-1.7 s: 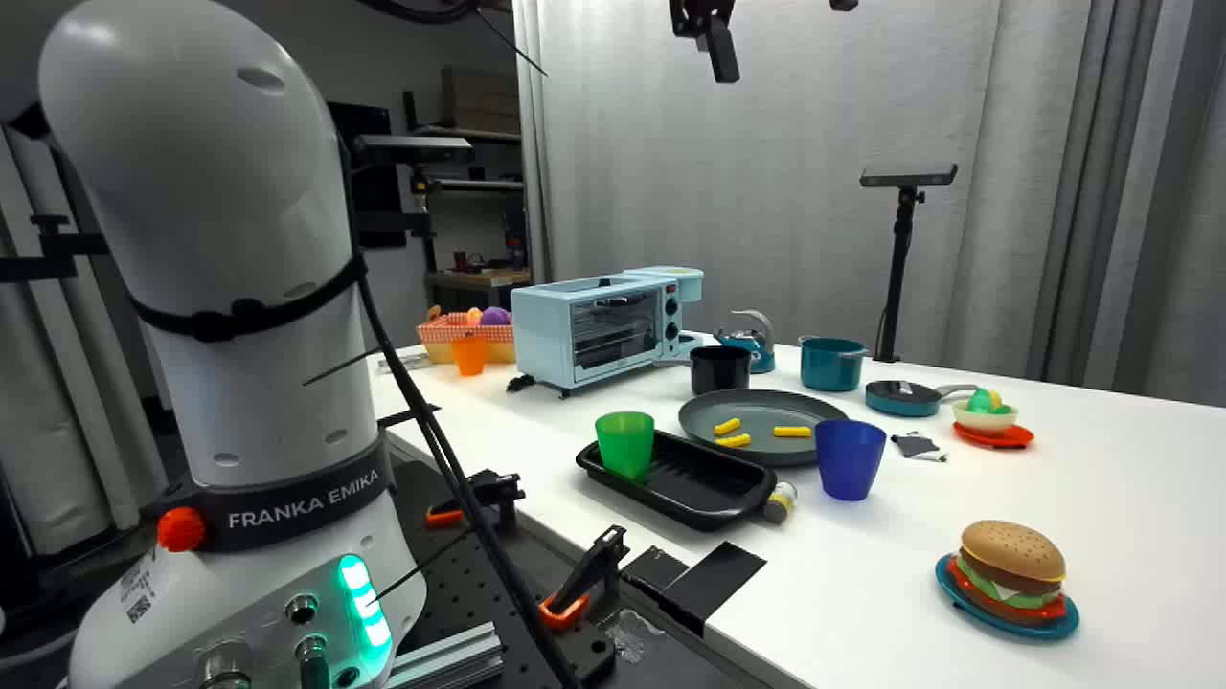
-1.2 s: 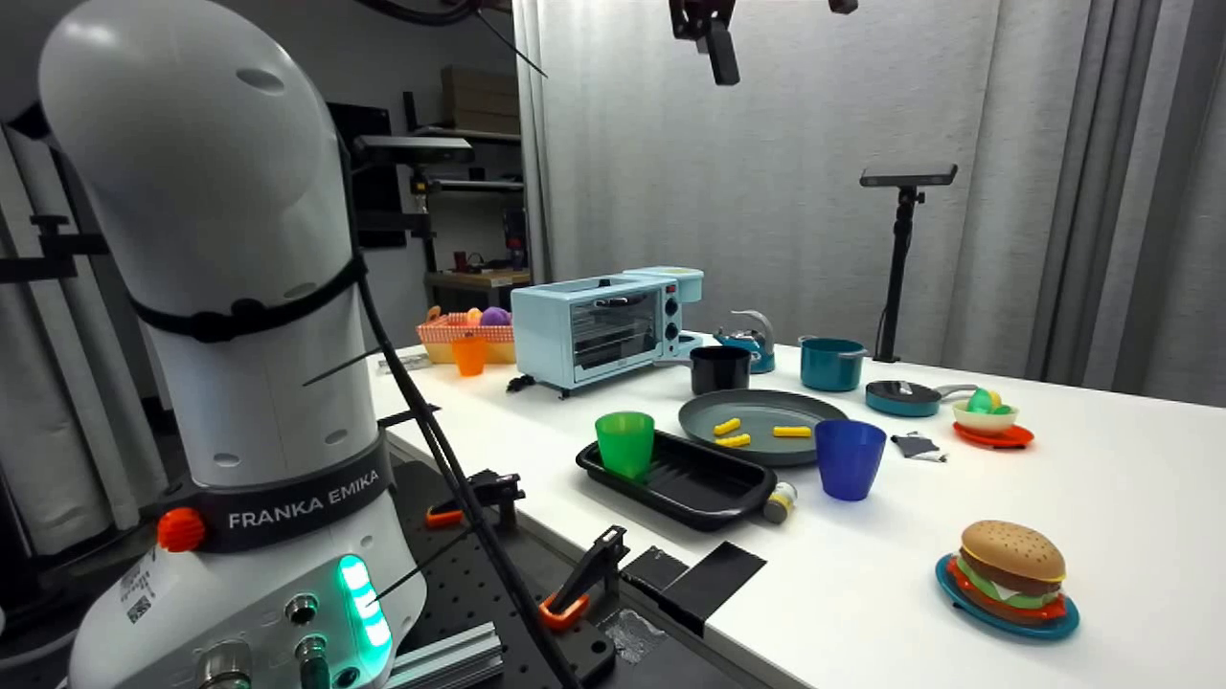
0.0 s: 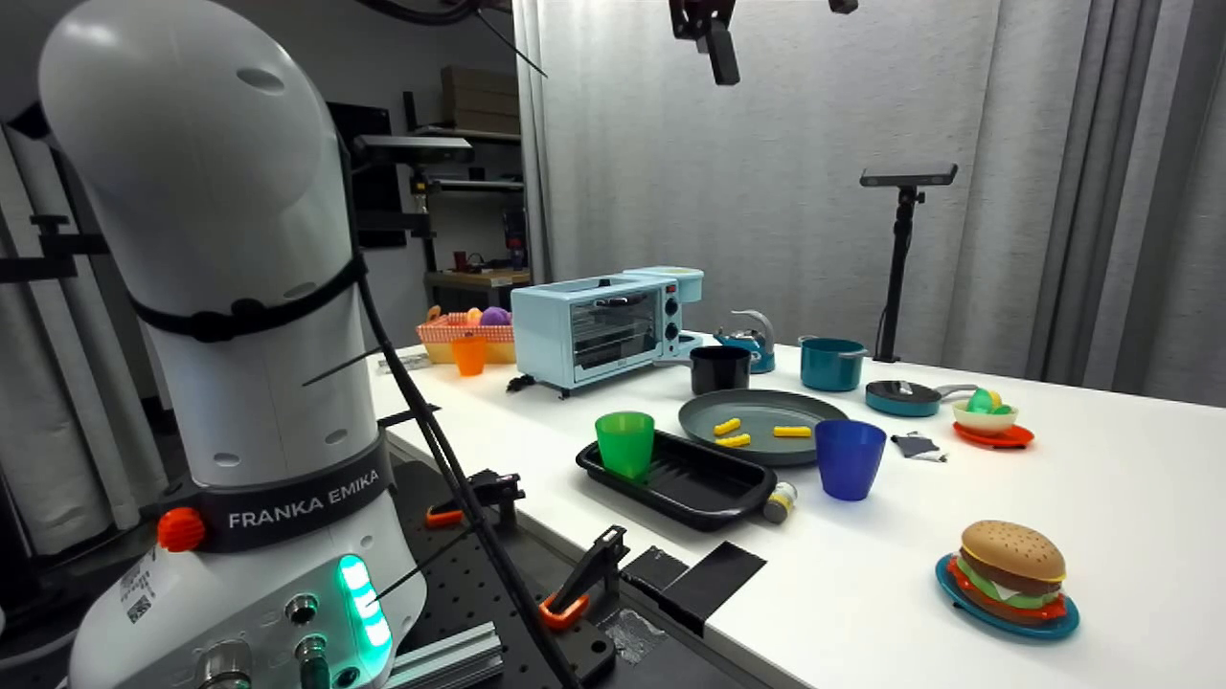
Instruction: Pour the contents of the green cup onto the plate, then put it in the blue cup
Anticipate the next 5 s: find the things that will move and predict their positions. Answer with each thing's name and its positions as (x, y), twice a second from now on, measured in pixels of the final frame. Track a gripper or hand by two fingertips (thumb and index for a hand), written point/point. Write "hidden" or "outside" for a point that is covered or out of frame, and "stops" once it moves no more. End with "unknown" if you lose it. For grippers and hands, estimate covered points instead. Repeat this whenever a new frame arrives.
gripper: (849, 4)/(739, 77) (849, 4)/(739, 77) (849, 4)/(739, 77) (848, 7)/(738, 79) (814, 63)/(713, 118) (749, 132)/(667, 160) (697, 181)/(631, 192) (654, 222)/(596, 219) (623, 240)/(557, 234) (628, 261)/(549, 252) (661, 270)/(583, 269)

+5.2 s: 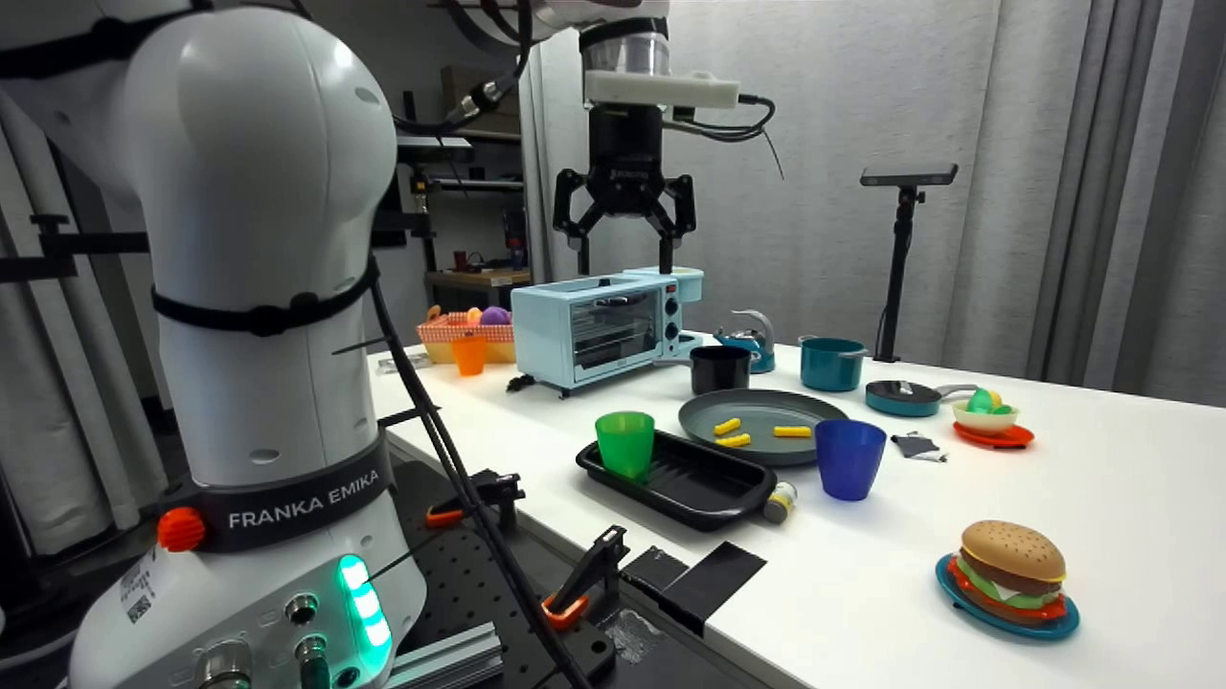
gripper: (666, 272)/(591, 274) (666, 289)/(597, 294) (657, 305)/(594, 310) (646, 326)/(585, 330) (646, 344)/(588, 350) (643, 364)/(586, 371) (646, 385)/(589, 392) (652, 399)/(595, 407) (654, 409)/(596, 416) (650, 415)/(592, 421) (643, 412)/(587, 420)

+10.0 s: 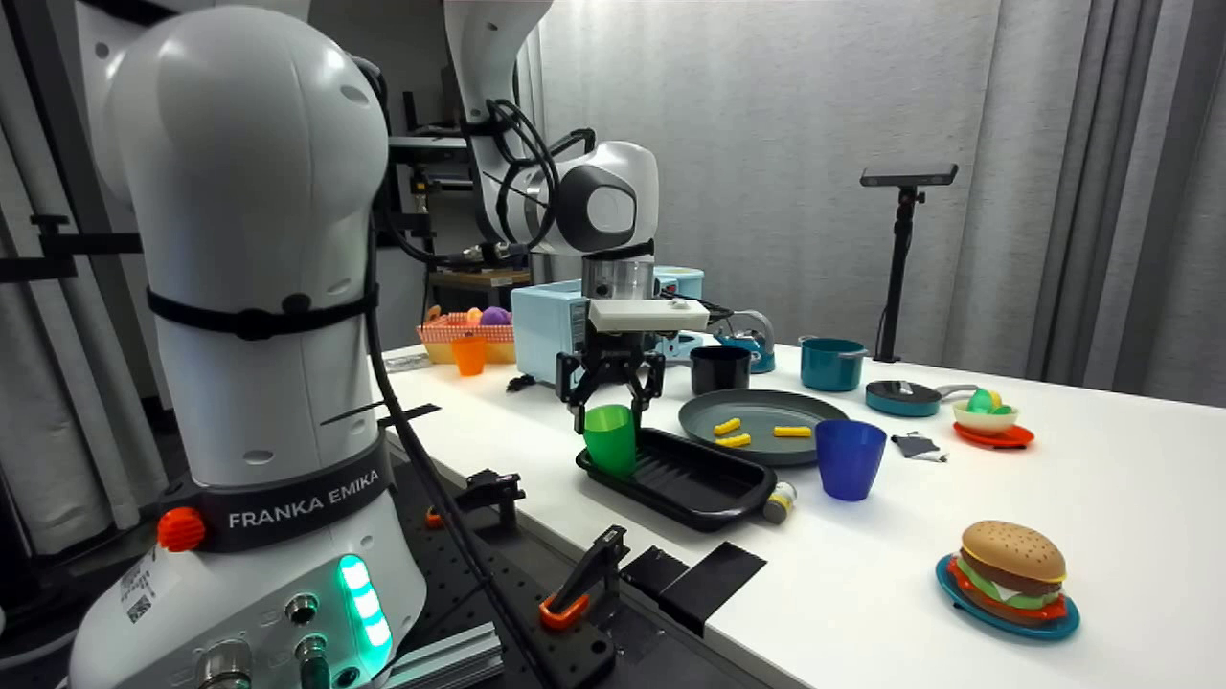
green cup: (609, 438) (637, 419) (665, 400) (692, 372) (719, 348) (736, 348) (753, 347) (776, 340) (806, 325) (835, 311) (824, 297)
human hand: outside outside (6, 354)/(42, 356) (64, 350)/(104, 355) (112, 348)/(156, 354) (92, 356)/(144, 356) (72, 365)/(133, 357) (51, 367)/(107, 360) (29, 363)/(66, 365) (6, 359)/(25, 370) (4, 361)/(25, 377)
gripper: (633, 426)/(583, 431) (641, 423)/(591, 427) (685, 389)/(636, 396) (712, 352)/(665, 364) (739, 330)/(694, 344) (772, 330)/(726, 345) (796, 322)/(749, 339) (766, 339)/(722, 344) (820, 322)/(775, 322) (854, 303)/(805, 306) (828, 291)/(783, 293)

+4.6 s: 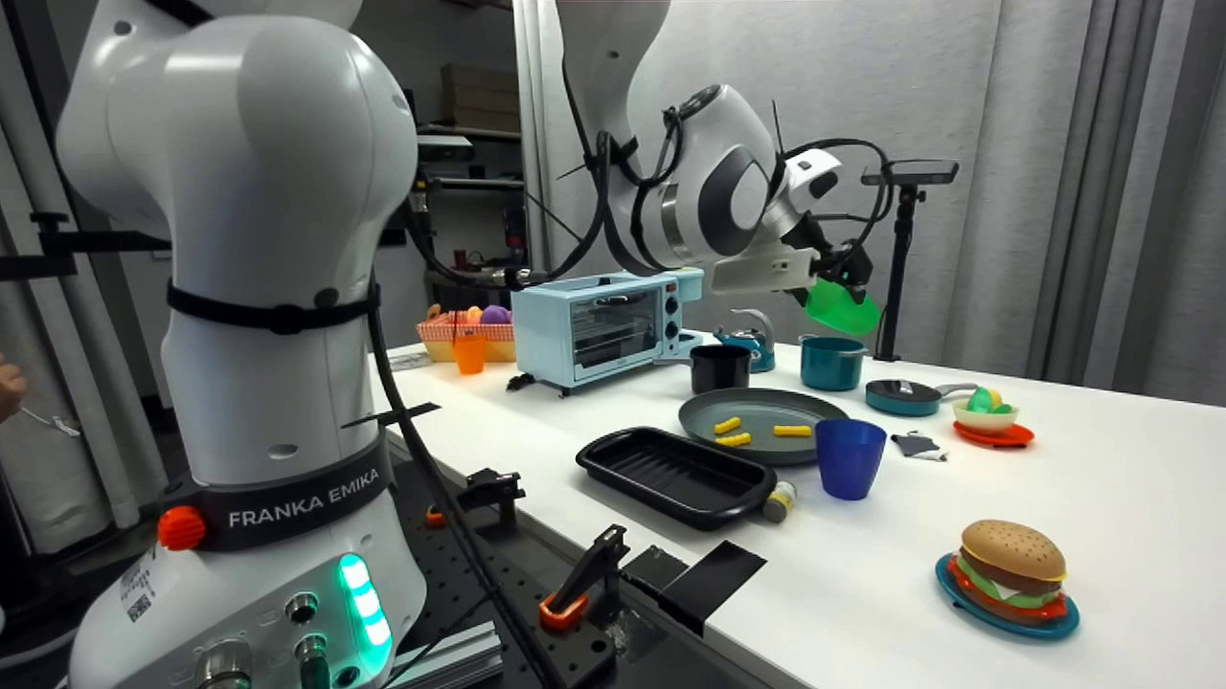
green cup: (841, 308) (819, 294) (798, 279) (788, 260) (810, 243) (821, 241) (820, 233) (820, 225) (821, 226) (845, 237) (878, 246)
human hand: (2, 358)/(17, 371) (4, 361)/(27, 378) (6, 365)/(36, 386) (14, 367)/(48, 392) (19, 381)/(50, 402) (14, 370)/(44, 391) (12, 359)/(46, 382) (18, 355)/(51, 378) (32, 350)/(57, 376) (42, 344)/(61, 371) (42, 331)/(55, 357)
gripper: (854, 299)/(805, 302) (822, 289)/(779, 291) (798, 274)/(759, 281) (790, 251)/(753, 265) (809, 235)/(774, 254) (818, 233)/(786, 256) (817, 225)/(788, 249) (812, 216)/(785, 240) (815, 216)/(789, 240) (827, 235)/(800, 256) (877, 240)/(847, 260)

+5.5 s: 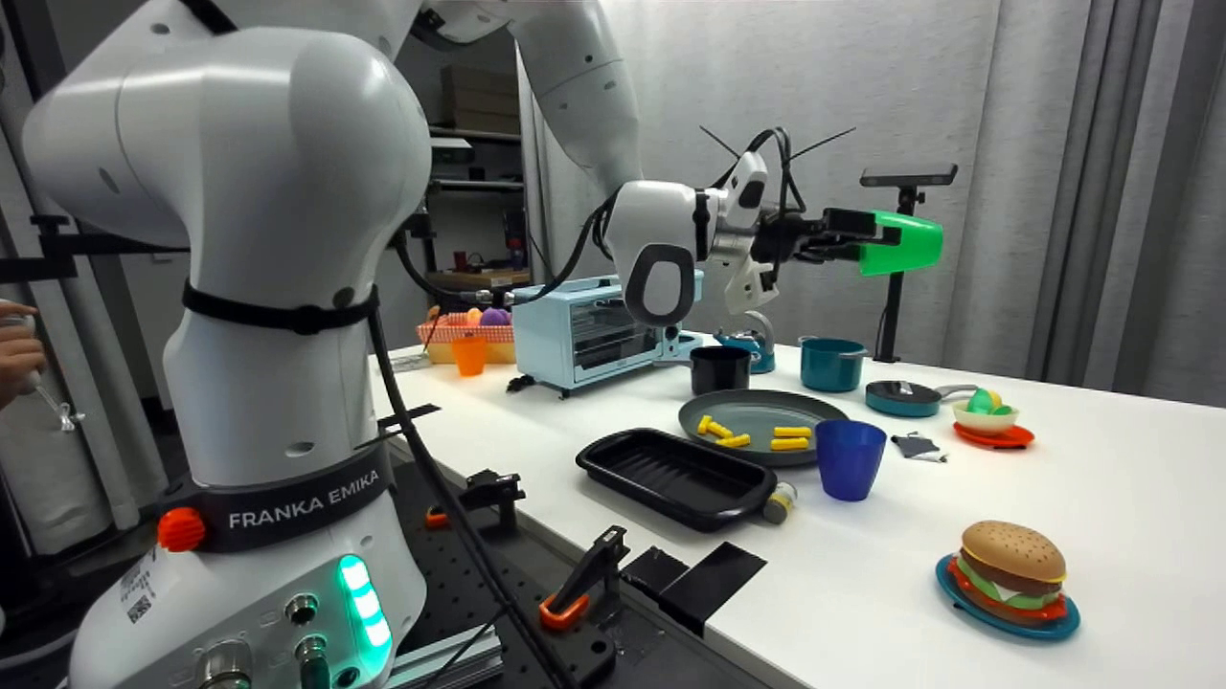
green cup: (900, 243) (913, 250) (902, 302) (878, 337) (862, 331) (845, 341) (828, 350) (830, 366) (828, 381) (832, 388) (843, 379)
human hand: (33, 310)/(34, 333) (23, 315)/(17, 342) (27, 333)/(19, 362) (35, 323)/(27, 353) (40, 316)/(33, 344) (27, 338)/(21, 367) (13, 360)/(10, 390) (11, 383)/(8, 408) (25, 404)/(17, 425) (26, 396)/(19, 421) (21, 392)/(17, 417)
gripper: (893, 236)/(861, 252) (906, 243)/(875, 253) (893, 295)/(868, 295) (872, 331)/(854, 324) (856, 325)/(843, 316) (835, 332)/(827, 319) (823, 344)/(820, 327) (825, 360)/(827, 342) (821, 377)/(824, 356) (825, 384)/(829, 362) (839, 374)/(842, 351)

